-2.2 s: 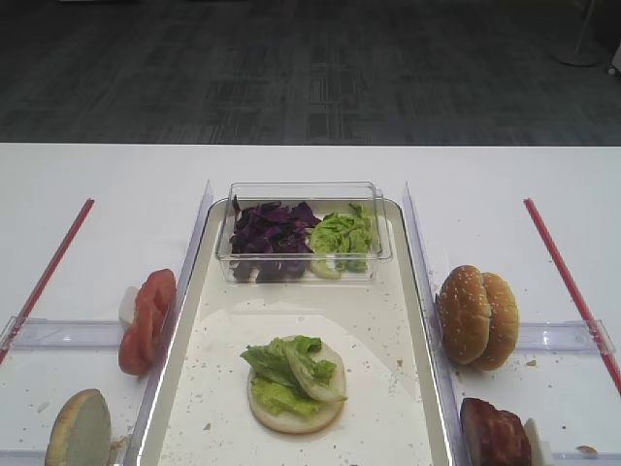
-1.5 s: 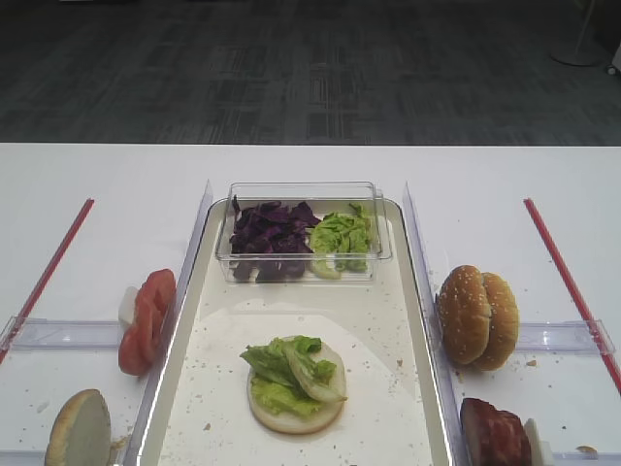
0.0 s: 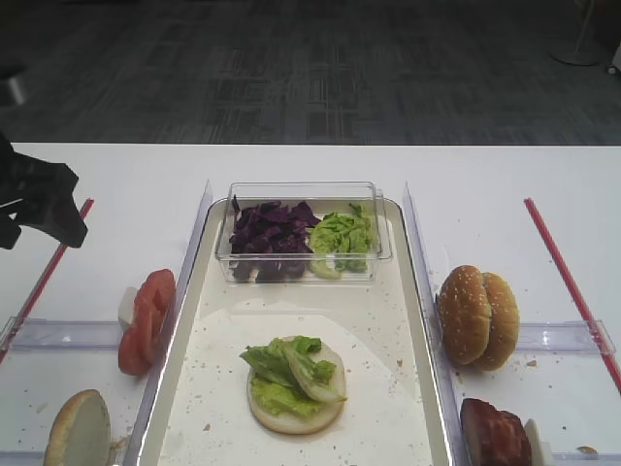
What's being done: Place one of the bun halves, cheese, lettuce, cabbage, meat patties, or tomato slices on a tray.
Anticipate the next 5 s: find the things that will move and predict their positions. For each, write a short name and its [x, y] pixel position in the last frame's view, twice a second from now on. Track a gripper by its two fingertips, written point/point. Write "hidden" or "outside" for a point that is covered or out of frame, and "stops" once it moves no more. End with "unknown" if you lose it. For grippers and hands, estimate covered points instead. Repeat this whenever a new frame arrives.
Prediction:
robot's left gripper: [23, 242]/[70, 239] [45, 272]/[90, 267] [66, 281]/[111, 279] [114, 296]/[160, 298] [134, 307]/[180, 311] [143, 296]/[185, 299] [147, 307]/[188, 309] [157, 290]/[193, 293] [156, 298]/[190, 301] stops

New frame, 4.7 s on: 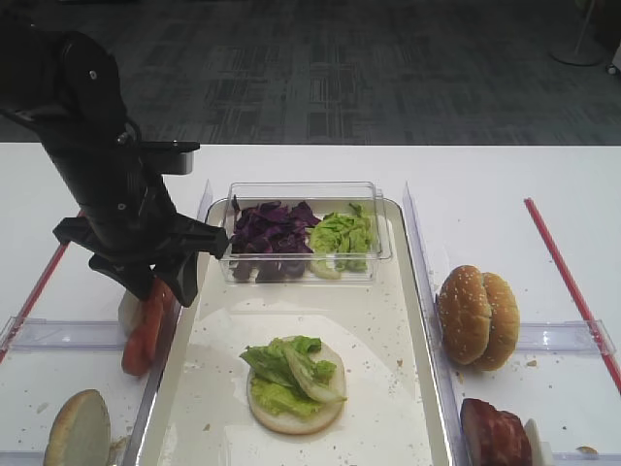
red tomato slice: [155, 315] [156, 315] [155, 315] [154, 315] [154, 314] [153, 309] [150, 306] [143, 269] [134, 242] [149, 244] [213, 263]
robot's left gripper: [158, 296]/[188, 299] [158, 298]/[188, 300] [161, 296]/[176, 297] [155, 295]/[165, 296] [156, 295]/[162, 295] [154, 288]/[159, 288] [149, 292]/[154, 292] [139, 249]/[143, 250] [131, 217]/[136, 217] [142, 220]/[147, 221] [207, 235]/[211, 235]

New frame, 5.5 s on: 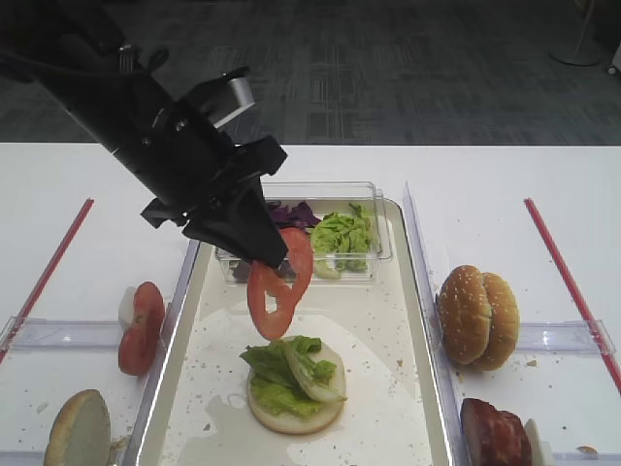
red tomato slice: [278, 282] [286, 280] [295, 321] [307, 352] [302, 369] [302, 383] [300, 384] [296, 387] [292, 389] stops
robot's left gripper: [275, 263]/[279, 262] [284, 261]/[288, 260] [293, 300]/[297, 298] [308, 332]/[312, 330] [298, 351]/[302, 349] [297, 363]/[300, 361] [295, 365]/[299, 363] [290, 361]/[302, 356] [281, 364]/[302, 356] [274, 361]/[303, 353] [273, 330]/[301, 322]

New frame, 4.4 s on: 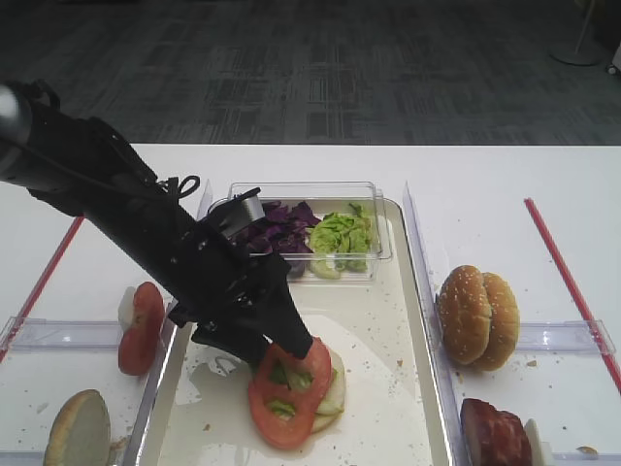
robot's left gripper: [275, 363]/[304, 354] [274, 334]/[302, 326] [267, 331]/[295, 324] [236, 295]/[267, 293] [192, 199]/[225, 203] [158, 184]/[193, 191] [111, 174]/[147, 182] [39, 167]/[78, 170] [30, 161]/[70, 164] outside/[45, 98] outside

